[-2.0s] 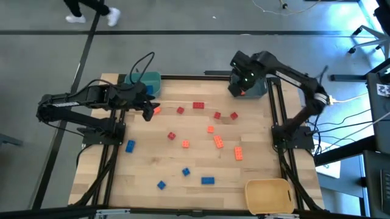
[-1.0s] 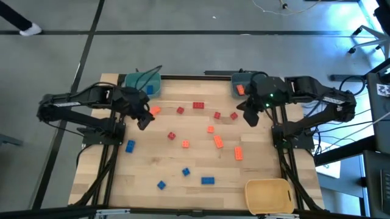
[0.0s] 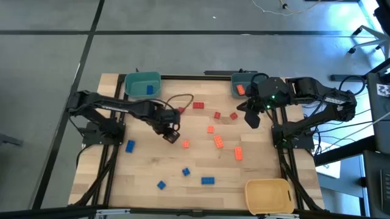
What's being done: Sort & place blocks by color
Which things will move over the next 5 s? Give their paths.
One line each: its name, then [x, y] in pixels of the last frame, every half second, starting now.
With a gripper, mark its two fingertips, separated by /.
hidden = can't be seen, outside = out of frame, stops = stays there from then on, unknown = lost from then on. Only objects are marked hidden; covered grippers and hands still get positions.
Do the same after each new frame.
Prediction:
robot's right gripper: [237, 109]/[237, 108] [238, 108]/[238, 108] [238, 108]/[238, 108] [238, 108]/[238, 108] [238, 108]/[238, 108] [239, 119]/[239, 119] [240, 120]/[240, 120] [240, 120]/[240, 120] [240, 120]/[240, 120] [240, 120]/[240, 120] [235, 117]/[235, 117]

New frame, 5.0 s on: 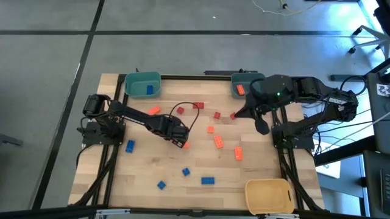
small red block: hidden hidden hidden hidden hidden hidden hidden [204, 130] [220, 142] [231, 143] [233, 141]
robot's left gripper: [170, 133]/[177, 138] [170, 133]/[177, 138] [168, 136]/[175, 140] [169, 135]/[175, 139] [170, 135]/[174, 137] [172, 134]/[175, 137] [191, 123]/[193, 127] [204, 126]/[205, 131] [223, 143]/[223, 149] [233, 142]/[233, 148] [233, 141]/[233, 147]
robot's right gripper: [235, 117]/[235, 117] [235, 115]/[235, 115] [235, 116]/[235, 115] [235, 116]/[235, 115] [234, 115]/[234, 115] [239, 116]/[239, 116] [251, 112]/[251, 112] [257, 117]/[257, 117] [263, 122]/[263, 122] [259, 122]/[259, 122] [251, 117]/[251, 117]

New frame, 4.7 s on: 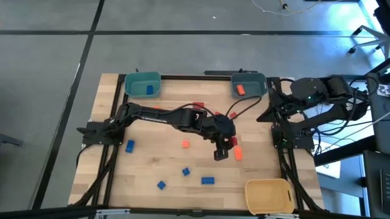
small red block: [233, 141] [233, 141] [231, 135] [232, 123] [232, 122] [231, 123] [231, 122] [230, 121] [231, 120] [232, 120] [235, 119]
robot's left gripper: [233, 140]/[233, 146] [233, 140]/[233, 145] [231, 135]/[230, 139] [235, 123]/[233, 126] [235, 122]/[233, 126] [234, 121]/[232, 125] [233, 121]/[232, 125] [234, 119]/[232, 123] [234, 118]/[233, 122] [234, 119]/[232, 123] [237, 119]/[236, 122]
robot's right gripper: [256, 121]/[256, 121] [249, 120]/[249, 118] [248, 124]/[246, 117] [241, 123]/[239, 116] [236, 125]/[233, 118] [236, 126]/[234, 119] [237, 129]/[234, 122] [237, 129]/[235, 123] [237, 126]/[235, 122] [237, 127]/[234, 118] [235, 125]/[233, 116]

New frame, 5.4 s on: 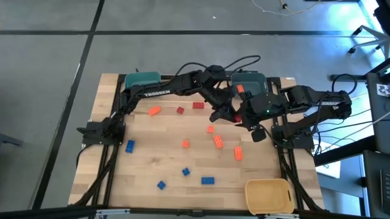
small red block: [237, 119] [237, 119] [238, 121] [243, 127] [267, 150] hidden hidden hidden hidden hidden hidden
robot's left gripper: [238, 119]/[237, 123] [237, 120]/[236, 124] [232, 121]/[231, 125] [218, 121]/[218, 126] [210, 103]/[210, 109] [203, 91]/[203, 98] [197, 93]/[196, 101] stops
robot's right gripper: [235, 125]/[233, 116] [235, 122]/[233, 117] [235, 123]/[234, 117] [242, 133]/[240, 128] [266, 152]/[264, 147] [279, 183]/[276, 177] [268, 195]/[266, 190] [260, 201]/[259, 196] [258, 197]/[256, 192] [257, 198]/[255, 192] [261, 197]/[258, 189]

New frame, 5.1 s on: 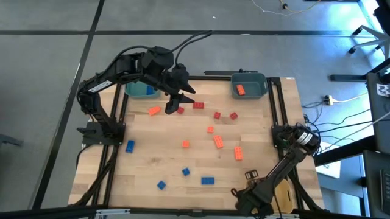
robot's left gripper: [195, 93]/[195, 102] [192, 95]/[192, 104] [179, 114]/[176, 122] [170, 132]/[168, 141] [157, 152]/[159, 160] [158, 171]/[163, 176] [156, 182]/[161, 187] [159, 186]/[163, 192] [157, 185]/[162, 191] [158, 183]/[162, 188] [159, 182]/[163, 187]
robot's right gripper: [260, 197]/[257, 189] [258, 196]/[256, 187] [238, 188]/[237, 177] [234, 159]/[234, 148] [243, 136]/[243, 125] [245, 132]/[245, 122] [245, 132]/[245, 122] [243, 129]/[244, 119] [242, 125]/[243, 115] stops

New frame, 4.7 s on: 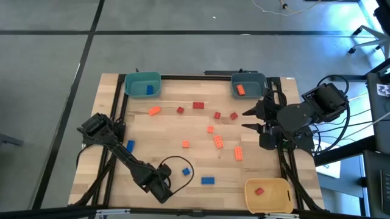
robot's left gripper: [158, 181]/[163, 187] [159, 182]/[163, 188] [160, 184]/[164, 190] [163, 182]/[167, 186] [161, 183]/[164, 187] [160, 159]/[163, 163] [154, 111]/[158, 113] [151, 78]/[156, 79] [153, 80]/[157, 80] [156, 84]/[161, 86] [153, 79]/[159, 80]

